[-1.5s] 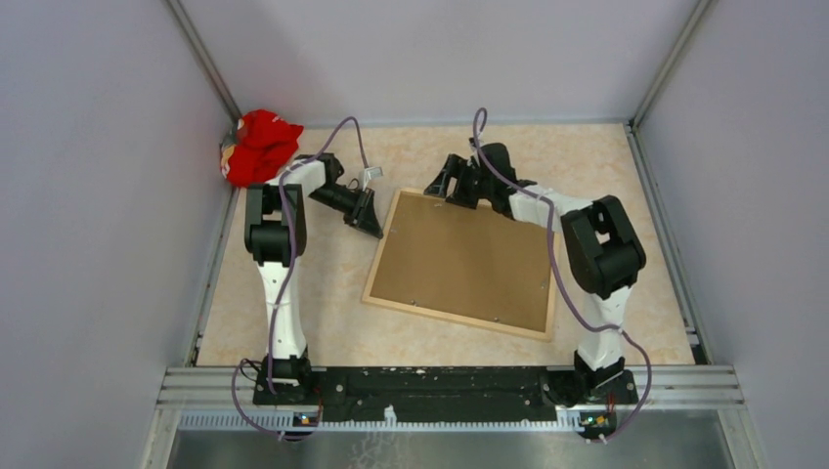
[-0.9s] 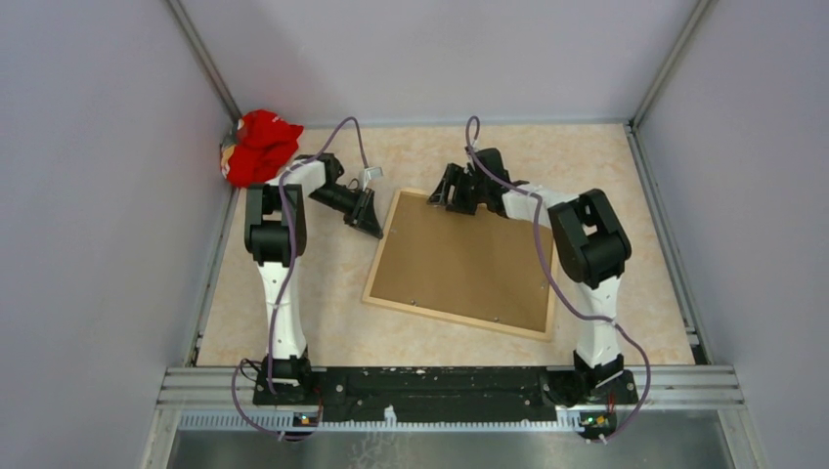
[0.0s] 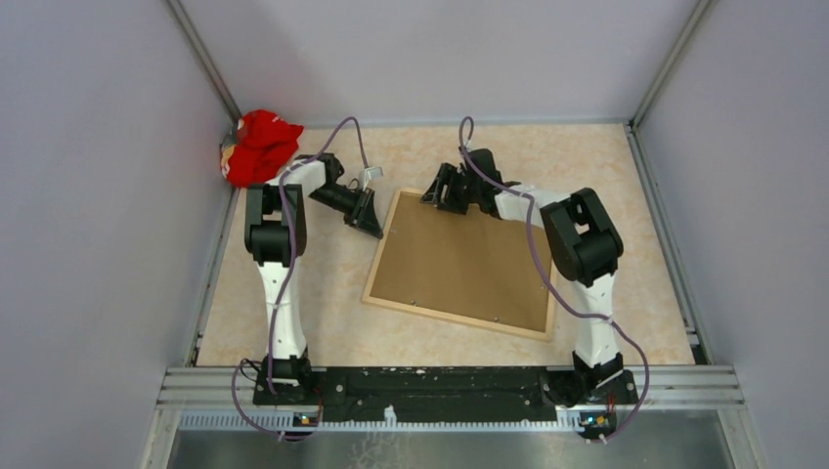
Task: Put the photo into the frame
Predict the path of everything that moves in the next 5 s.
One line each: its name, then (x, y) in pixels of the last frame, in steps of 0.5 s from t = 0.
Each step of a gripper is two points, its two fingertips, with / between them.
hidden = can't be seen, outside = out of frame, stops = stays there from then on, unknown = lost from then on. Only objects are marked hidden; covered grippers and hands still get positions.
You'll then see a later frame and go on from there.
wooden picture frame with photo: (468, 259) (468, 259) (468, 259) (468, 259) (468, 259) (465, 250) (459, 242) (456, 241) (460, 243) (465, 246) (466, 246)
robot's left gripper: (382, 236)/(383, 236) (382, 236)/(383, 236) (382, 236)/(383, 236) (381, 236)/(382, 237) (372, 248)/(373, 249) (375, 272)/(376, 273) (389, 309)/(389, 316) (364, 219)/(366, 223) (373, 226)/(373, 227) (380, 269)/(380, 270) (382, 256)/(383, 258)
robot's right gripper: (421, 201)/(437, 207) (421, 199)/(436, 204) (421, 197)/(436, 202) (419, 192)/(447, 196) (551, 211)/(579, 233) (526, 197)/(549, 219) (467, 156)/(492, 169) (499, 176)/(529, 190) (511, 255)/(539, 274) (516, 218)/(543, 237) (495, 214)/(523, 226)

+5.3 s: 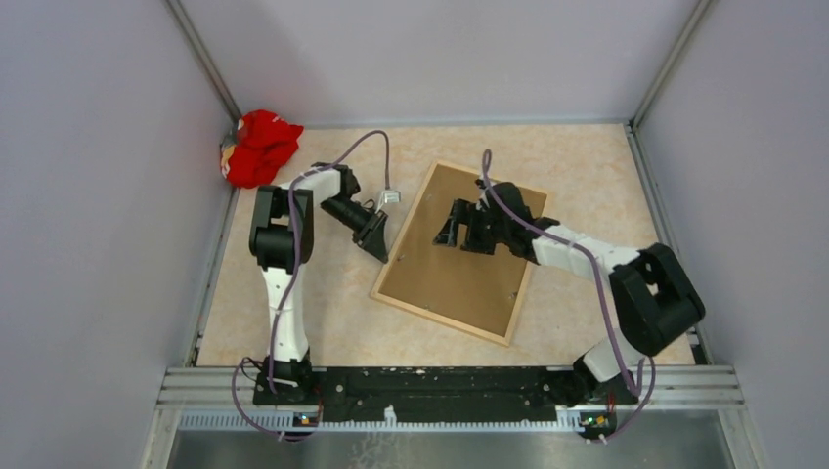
robot's left gripper: (386, 259)/(387, 260) (387, 260)/(388, 260) (387, 260)/(388, 260) (387, 260)/(388, 261) (387, 260)/(388, 261) (387, 261)/(388, 261) (387, 260)/(387, 260) (394, 225)/(397, 226) (406, 223)/(407, 223) stops
robot's right gripper: (436, 240)/(461, 246) (392, 251)/(413, 255) (387, 257)/(406, 262) (384, 256)/(402, 261) (382, 253)/(399, 259) (379, 253)/(395, 258) (377, 248)/(397, 253) (423, 190)/(443, 197) (422, 195)/(442, 201) (419, 190)/(436, 197) (415, 189)/(430, 197)

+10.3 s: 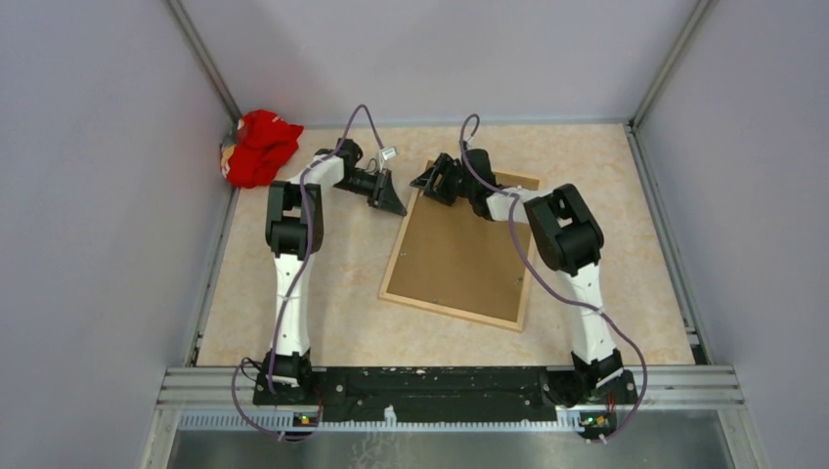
robot's left gripper: (407, 214)/(407, 214) (407, 214)/(407, 214) (405, 222)/(406, 222) (396, 258)/(397, 257) (396, 258)/(397, 257) (397, 257)/(397, 257) (397, 258)/(398, 258) (399, 241)/(399, 241) (402, 231)/(403, 231) stops
robot's right gripper: (410, 186)/(423, 194) (411, 183)/(421, 194) (408, 205)/(425, 217) (406, 274)/(425, 277) (395, 277)/(413, 279) (392, 266)/(406, 267) (390, 265)/(403, 267) (427, 209)/(446, 217) (465, 178)/(484, 189) (476, 178)/(493, 188) (479, 176)/(496, 185)

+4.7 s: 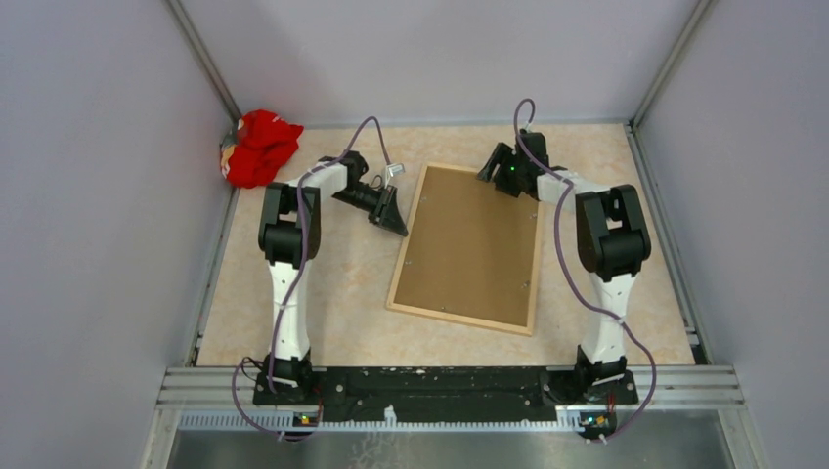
wooden picture frame with photo: (471, 245) (471, 245) (471, 245) (471, 245) (471, 245) (471, 245) (471, 245) (472, 244) (466, 234) (447, 211) (444, 210)
robot's left gripper: (407, 233)/(408, 233) (407, 234)/(408, 234) (408, 234)/(408, 234) (408, 234)/(408, 234) (406, 233)/(407, 233) (381, 219)/(389, 224) (368, 218)/(374, 231) (367, 222)/(371, 240) (360, 226)/(359, 256) (351, 210)/(349, 250) (356, 195)/(352, 229)
robot's right gripper: (479, 177)/(497, 187) (479, 173)/(495, 182) (481, 170)/(497, 178) (481, 170)/(497, 178) (476, 186)/(498, 187) (442, 304)/(455, 285) (452, 332)/(460, 314) (460, 322)/(465, 311) (443, 301)/(444, 300) (406, 249)/(407, 248) (404, 242)/(405, 241)

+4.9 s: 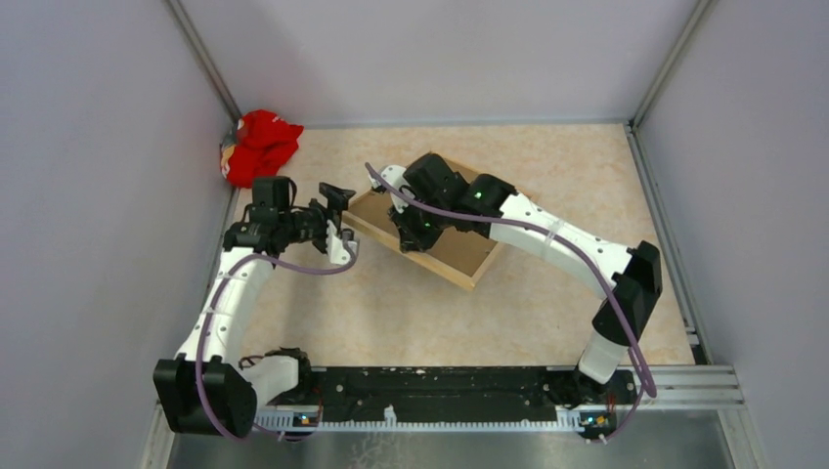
wooden picture frame with photo: (444, 211) (442, 206) (439, 188) (437, 184) (435, 183) (427, 175) (410, 157) (441, 149) (455, 181) (449, 201) (443, 221)
robot's left gripper: (355, 194)/(352, 229) (359, 204)/(358, 208) (360, 180)/(359, 188) (358, 179)/(356, 187) (357, 181)/(355, 188) (351, 153)/(353, 193) (294, 84)/(321, 124) (290, 90)/(319, 120) (316, 157)/(337, 175) (324, 182)/(342, 201) (326, 195)/(343, 211)
robot's right gripper: (405, 245)/(406, 243) (402, 234)/(406, 229) (469, 233)/(500, 196) (476, 255)/(495, 214) (466, 230)/(477, 204) (465, 203)/(468, 195) (430, 155)/(436, 148) (499, 137)/(506, 137) (513, 198)/(518, 201) (506, 252)/(511, 260) (514, 251)/(539, 270)

